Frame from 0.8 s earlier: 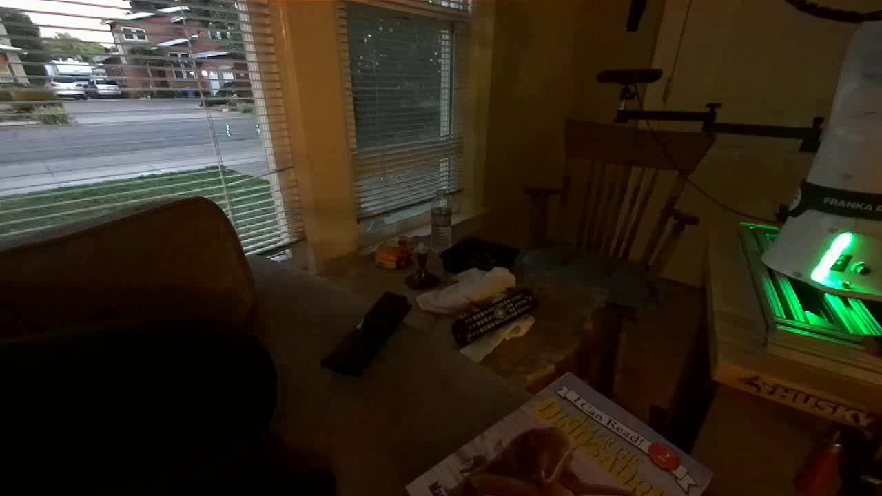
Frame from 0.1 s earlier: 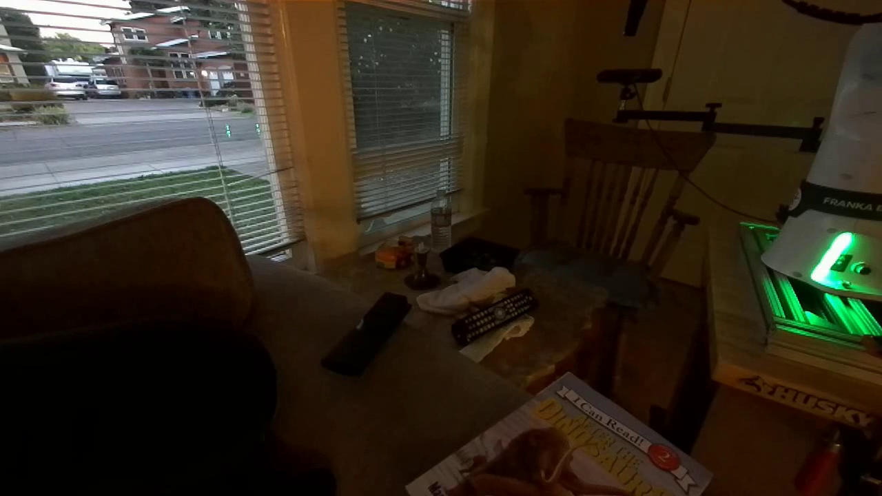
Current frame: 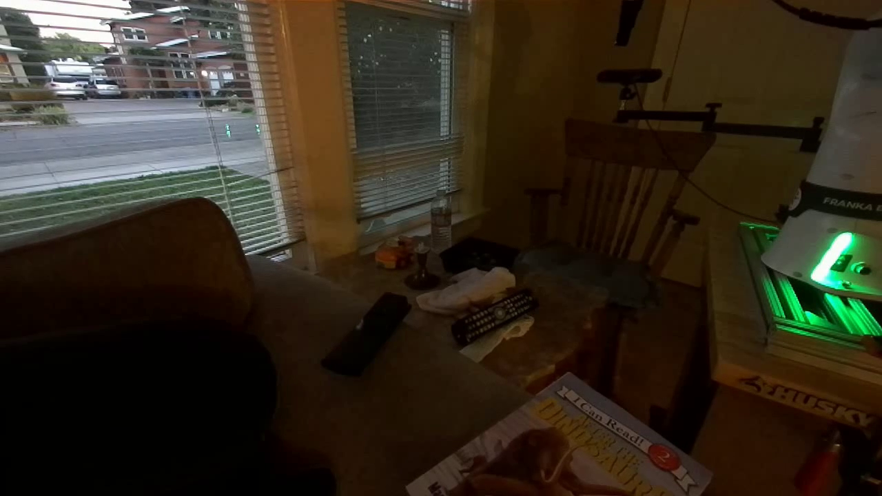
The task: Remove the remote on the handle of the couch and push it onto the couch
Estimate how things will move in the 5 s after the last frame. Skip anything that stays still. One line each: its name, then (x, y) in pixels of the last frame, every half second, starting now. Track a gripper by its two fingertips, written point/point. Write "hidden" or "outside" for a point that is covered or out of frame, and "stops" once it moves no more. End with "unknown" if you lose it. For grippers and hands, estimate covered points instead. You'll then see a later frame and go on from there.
gripper: (621, 44)/(625, 20) (568, 99)/(566, 72) (544, 155)/(534, 121) (539, 160)/(527, 124) (514, 168)/(492, 128) (471, 216)/(432, 178) (451, 262)/(406, 227) (430, 294)/(383, 261) (421, 319)/(372, 288) (412, 319)/(363, 287) (408, 323)/(359, 291)

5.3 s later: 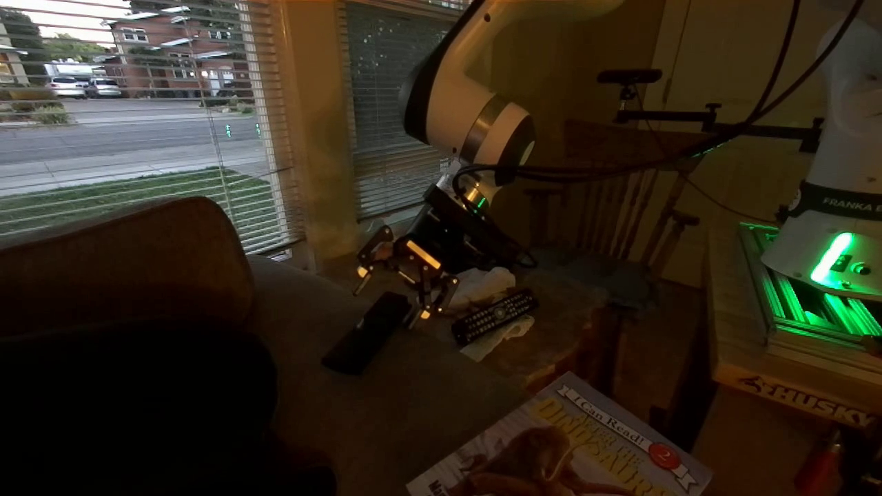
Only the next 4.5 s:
remote with black back and silver face: (367, 333) (370, 333) (368, 330) (363, 328) (331, 349) (305, 369) stops
gripper: (407, 327)/(358, 296) (397, 324)/(349, 294) (380, 312)/(334, 282) (362, 299)/(318, 266) (346, 297)/(300, 262) (335, 302)/(286, 266) (371, 325)/(319, 300) (426, 292)/(373, 279) (503, 199)/(459, 204) (559, 125)/(529, 142)

